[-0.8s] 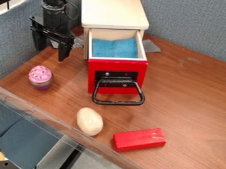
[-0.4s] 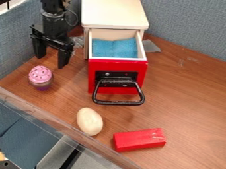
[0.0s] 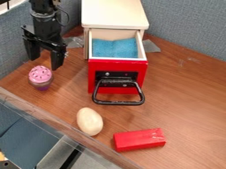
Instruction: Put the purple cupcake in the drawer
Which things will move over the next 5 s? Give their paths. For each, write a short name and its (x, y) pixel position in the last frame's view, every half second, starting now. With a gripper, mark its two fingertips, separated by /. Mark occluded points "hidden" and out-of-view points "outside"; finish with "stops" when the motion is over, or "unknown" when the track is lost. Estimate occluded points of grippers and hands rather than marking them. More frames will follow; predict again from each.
purple cupcake with pink frosting: (41, 78) (41, 78) (41, 78) (41, 79) (41, 79) (40, 78) (35, 78) (30, 64) (29, 39) (51, 26) (96, 40)
black robot gripper: (34, 60)/(54, 70) (34, 64)/(54, 74) (36, 66)/(56, 77) (34, 68)/(54, 79) (29, 70)/(49, 80) (26, 74)/(47, 85) (20, 76)/(41, 87) (14, 63)/(36, 72) (11, 38)/(34, 47) (33, 25)/(56, 33) (81, 39)/(103, 47)

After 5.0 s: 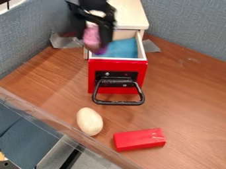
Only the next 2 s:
purple cupcake with pink frosting: (96, 40) (103, 39) (110, 37) (115, 40) (118, 44)
black robot gripper: (81, 39)/(103, 47) (88, 37)/(111, 45) (96, 36)/(118, 43) (102, 39)/(124, 46) (104, 42)/(127, 50)

